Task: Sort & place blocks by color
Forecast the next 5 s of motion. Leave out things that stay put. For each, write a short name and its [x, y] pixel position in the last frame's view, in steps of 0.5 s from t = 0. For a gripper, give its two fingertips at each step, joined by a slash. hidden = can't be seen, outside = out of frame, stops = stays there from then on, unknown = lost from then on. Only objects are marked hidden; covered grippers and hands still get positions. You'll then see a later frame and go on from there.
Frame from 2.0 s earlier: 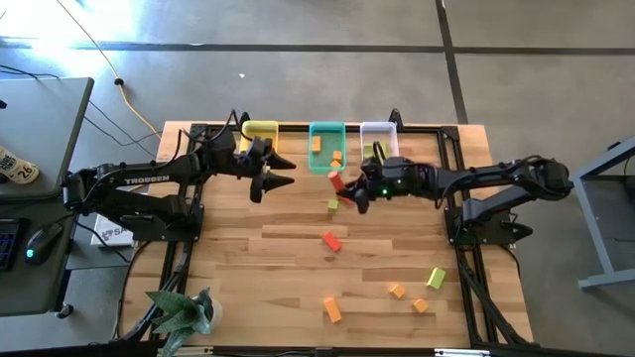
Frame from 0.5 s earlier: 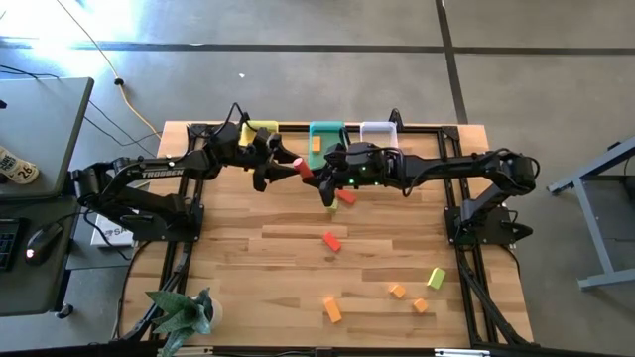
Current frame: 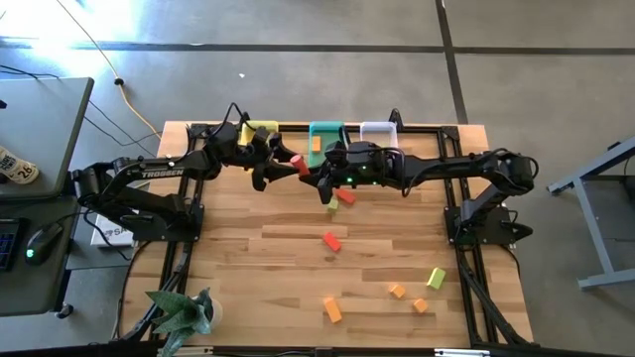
red cylinder block: [300, 166] [297, 164] [290, 156] [283, 148] hidden hidden hidden hidden [267, 145] stops
robot's left gripper: [304, 159]/[300, 170] [303, 158]/[301, 166] [303, 161]/[301, 166] [290, 146]/[292, 150] [270, 136]/[275, 141] [266, 135]/[272, 141] [269, 135]/[277, 143] [290, 142]/[295, 151] [304, 164]/[306, 175] [307, 181]/[309, 192] [307, 179]/[309, 190]
robot's right gripper: [301, 178]/[303, 175] [298, 176]/[299, 172] [298, 179]/[303, 173] [316, 204]/[323, 198] [337, 228]/[346, 222] [360, 244]/[370, 238] [376, 254]/[387, 248] [394, 283]/[403, 273] [398, 296]/[406, 285] stops

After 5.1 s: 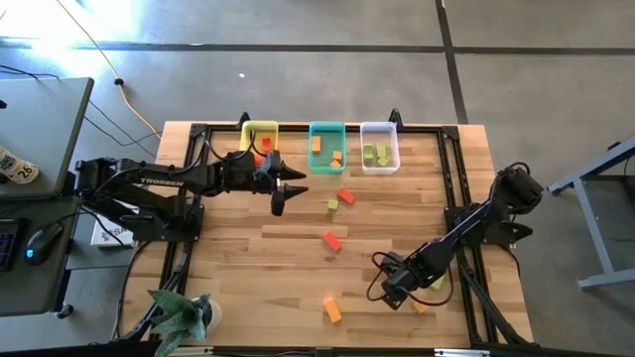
orange cube: hidden hidden hidden [333, 186] [336, 151] [336, 146] [334, 149] [328, 150] [321, 155] [316, 159] hidden
robot's left gripper: [307, 177]/[309, 188] [304, 166]/[307, 177] [302, 158]/[305, 169] [302, 157]/[305, 169] [301, 158]/[305, 168] [300, 159]/[304, 167] [299, 142]/[304, 153] [312, 158]/[315, 170] [320, 173]/[320, 185] [331, 182]/[330, 197] [338, 191]/[336, 205]
robot's right gripper: [395, 293]/[401, 285] [383, 285]/[387, 282] [348, 242]/[352, 241] [328, 187]/[331, 186] [335, 151]/[338, 149] [335, 149]/[337, 145] [333, 155]/[336, 151] [330, 147]/[336, 141] [327, 134]/[336, 127] stops

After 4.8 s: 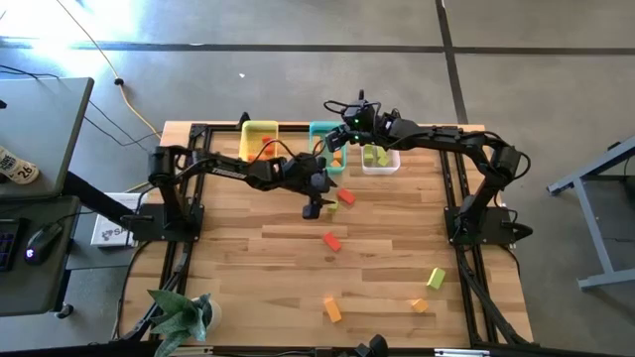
green cube: [332, 205] [332, 205] hidden hidden hidden [331, 170] [333, 138] [326, 117] stops
robot's left gripper: [337, 189]/[335, 203] [337, 193]/[335, 208] [334, 202]/[331, 216] [335, 201]/[334, 209] [331, 196]/[330, 202] [333, 165]/[334, 171] [334, 133]/[335, 140] [324, 108]/[324, 115] [325, 112]/[325, 120] stops
robot's right gripper: [329, 133]/[338, 128] [330, 134]/[339, 129] [331, 137]/[341, 132] [330, 141]/[339, 135] [336, 148]/[344, 143] [345, 145]/[351, 141] [346, 132]/[348, 129] [347, 111]/[344, 111] [335, 117]/[333, 119] [324, 118]/[322, 120] [320, 116]/[318, 118]

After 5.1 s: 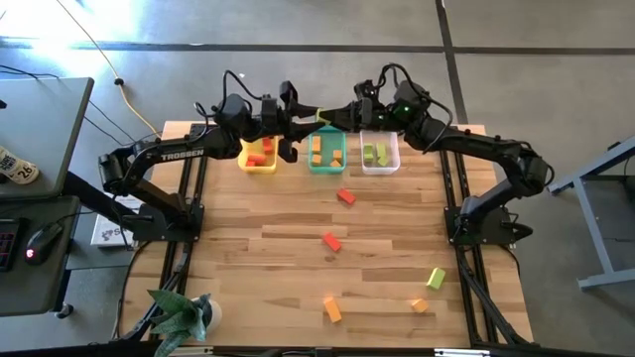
green cube: [323, 115] [322, 119] [322, 125] hidden hidden hidden hidden hidden hidden hidden [376, 153]
robot's left gripper: [325, 112]/[325, 121] [327, 114]/[327, 126] [328, 117]/[329, 134] [326, 112]/[329, 129] [326, 121]/[329, 137] [319, 143]/[322, 157] [316, 152]/[318, 166] [315, 153]/[317, 167] [310, 159]/[312, 173] [304, 172]/[306, 185] [302, 174]/[306, 185]
robot's right gripper: [320, 116]/[318, 118] [319, 120]/[318, 121] [321, 122]/[321, 123] [331, 132]/[333, 132] [370, 135]/[375, 133] [376, 148]/[381, 145] [374, 156]/[385, 151] [371, 173]/[382, 169] [361, 190]/[373, 186] [340, 180]/[351, 174] [341, 194]/[350, 187]

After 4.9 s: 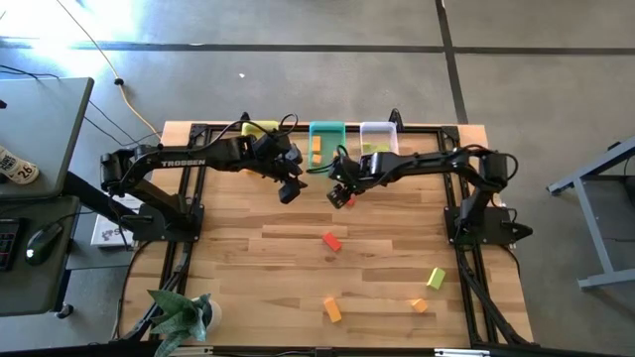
red rectangular block: [345, 196] hidden hidden hidden [338, 197] [325, 196] [319, 192] hidden hidden [314, 182] [314, 182]
robot's left gripper: [302, 173]/[306, 185] [302, 174]/[306, 185] [302, 172]/[306, 184] [301, 174]/[307, 185] [302, 182]/[308, 190] [308, 189]/[314, 194] [309, 189]/[314, 194] [311, 186]/[316, 191] [314, 186]/[317, 188] stops
robot's right gripper: [340, 192]/[349, 185] [344, 200]/[352, 192] [348, 206]/[352, 202] [349, 209]/[352, 206] [344, 206]/[347, 203] [328, 204]/[330, 200] [322, 198]/[324, 193] [321, 197]/[322, 192] [321, 194]/[322, 189] stops

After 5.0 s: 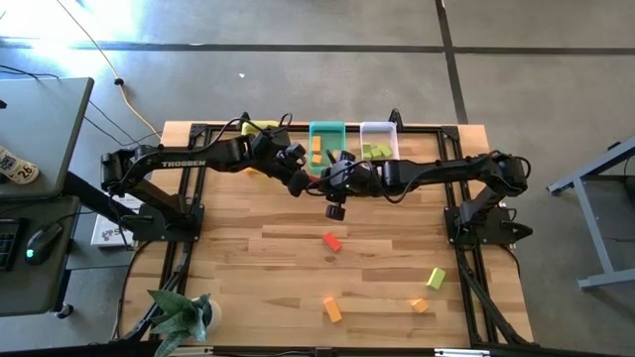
red rectangular block: [314, 182] [314, 183] hidden hidden hidden hidden hidden hidden hidden hidden [268, 138]
robot's left gripper: [316, 182]/[318, 185] [317, 182]/[320, 186] [319, 182]/[319, 183] [303, 164]/[304, 165] [268, 138]/[270, 139] [262, 140]/[267, 143] [266, 145]/[274, 149] [275, 151]/[281, 156] [283, 155]/[288, 163] [292, 172]/[296, 180] [294, 178]/[297, 186]
robot's right gripper: [320, 191]/[321, 186] [321, 191]/[322, 186] [321, 189]/[323, 182] [324, 186]/[328, 175] [327, 186]/[330, 175] [328, 185]/[331, 174] [331, 190]/[336, 180] [345, 209]/[353, 202] [364, 231]/[375, 226] [380, 269]/[390, 262] [406, 293]/[419, 285]

